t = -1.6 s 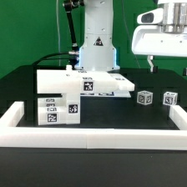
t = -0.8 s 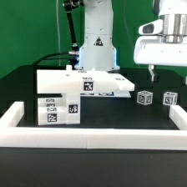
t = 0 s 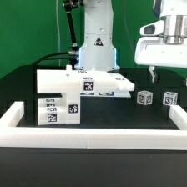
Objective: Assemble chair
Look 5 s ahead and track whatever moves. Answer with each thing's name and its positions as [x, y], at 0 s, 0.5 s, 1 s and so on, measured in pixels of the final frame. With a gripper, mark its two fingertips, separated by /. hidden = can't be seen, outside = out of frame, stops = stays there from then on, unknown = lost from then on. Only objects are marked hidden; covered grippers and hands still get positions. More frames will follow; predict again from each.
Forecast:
white cube nut with markers: [170, 98] [170, 98] [170, 98] [170, 98] [170, 98] [170, 98] [171, 98] [171, 98] [170, 88] [169, 71] [162, 60]
gripper: [160, 83]/[184, 85] [156, 82]/[180, 85] [165, 87]/outside [163, 89]/[185, 92] [162, 92]/[185, 96] [161, 93]/[184, 98] [161, 97]/[181, 102] [166, 98]/[176, 100] [165, 92]/[175, 94] [163, 68]/[174, 69] [159, 65]/[169, 66]

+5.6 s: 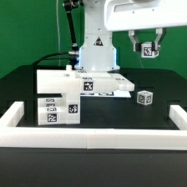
white cube nut with markers: [150, 50] [136, 46] [122, 42] [84, 40] [78, 41] [75, 44] [71, 46] [70, 48] [74, 51] [78, 53] [74, 53]
gripper: [141, 50]/[153, 50] [132, 49]/[145, 49] [114, 42]/[128, 43] [86, 40]/[101, 41] [72, 40]/[86, 42] [64, 45]/[79, 47] [64, 46]/[79, 48] [62, 47]/[77, 49] [65, 49]/[79, 51] [69, 53]/[83, 54] [67, 52]/[81, 53]

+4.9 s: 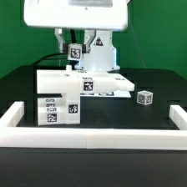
white cube nut with markers: [75, 52] [69, 55] [69, 57] [71, 60] [71, 61] [70, 62] [72, 63] [73, 63] [71, 63] [70, 64] [72, 65]
gripper: [68, 52]/[82, 53] [61, 55]/[75, 56] [61, 56]/[75, 57] [63, 60]/[77, 61] [64, 62]/[78, 63] [63, 62]/[77, 63] [65, 63]/[78, 65] [65, 64]/[79, 65] [65, 64]/[79, 65] [62, 64]/[76, 65] [65, 65]/[79, 67]

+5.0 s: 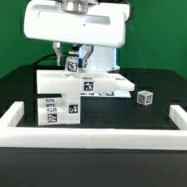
gripper: [65, 65]/[79, 67] [63, 66]/[76, 68] [61, 66]/[75, 68] [55, 65]/[81, 69] [53, 65]/[83, 69] [59, 60]/[88, 62] [56, 50]/[85, 50] [49, 54]/[79, 55] [47, 56]/[78, 57] [49, 61]/[79, 63] [52, 65]/[81, 67]

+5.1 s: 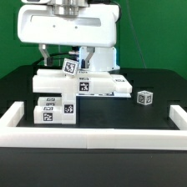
white cube nut with markers: [70, 67] [66, 65] [65, 65] [63, 65] [59, 65] [59, 66] stops
white chair assembly: [75, 91] [75, 91] [72, 91] [71, 91] [69, 91] stops
gripper: [52, 66]/[81, 68] [57, 66]/[75, 68] [59, 66]/[72, 67] [59, 66]/[71, 68] [55, 65]/[64, 66] [55, 66]/[60, 68] [54, 66]/[61, 69] [52, 65]/[67, 69] [44, 65]/[69, 69] [43, 65]/[73, 68] [41, 66]/[72, 68]

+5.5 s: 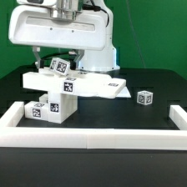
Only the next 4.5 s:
white cube nut with markers: [60, 66] [57, 67] [55, 67] stops
gripper: [42, 68]/[71, 69] [50, 68]/[62, 69] [47, 69]/[60, 69] [47, 69]/[60, 70] [48, 68]/[59, 70] [47, 68]/[62, 71] [40, 67]/[68, 72] [37, 65]/[68, 68] [37, 67]/[65, 68] [37, 66]/[61, 66]

